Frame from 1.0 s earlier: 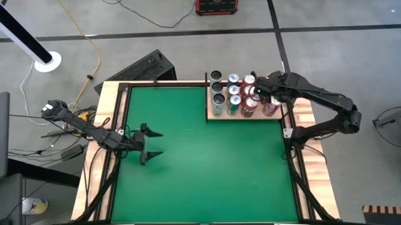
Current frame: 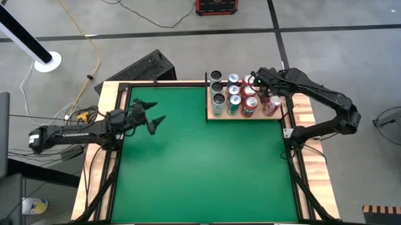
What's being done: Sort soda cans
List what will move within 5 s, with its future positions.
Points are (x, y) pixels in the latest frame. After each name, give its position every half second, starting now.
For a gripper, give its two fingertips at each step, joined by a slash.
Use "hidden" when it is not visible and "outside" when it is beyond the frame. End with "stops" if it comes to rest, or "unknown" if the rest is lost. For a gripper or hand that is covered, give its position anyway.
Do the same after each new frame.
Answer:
robot's right gripper: (276, 86)/(277, 86) (270, 92)/(271, 92) (281, 94)/(281, 94) (285, 97)/(285, 97) (281, 96)/(281, 96) (284, 99)/(284, 99) (283, 97)/(283, 97) (273, 98)/(273, 98) (266, 109)/(266, 109) (272, 109)/(272, 109) (276, 110)/(277, 110)

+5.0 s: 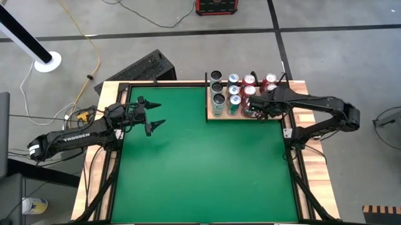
robot's left gripper: (161, 105)/(165, 120) (162, 106)/(165, 121) (162, 109)/(164, 124) (143, 104)/(144, 120) (155, 113)/(156, 126) (155, 113)/(159, 127) stops
robot's right gripper: (276, 110)/(277, 110) (261, 110)/(261, 110) (225, 123)/(225, 122) (229, 125)/(229, 125) (240, 131)/(240, 131) (239, 127)/(239, 126) (239, 127)/(239, 126) (241, 131)/(241, 130) stops

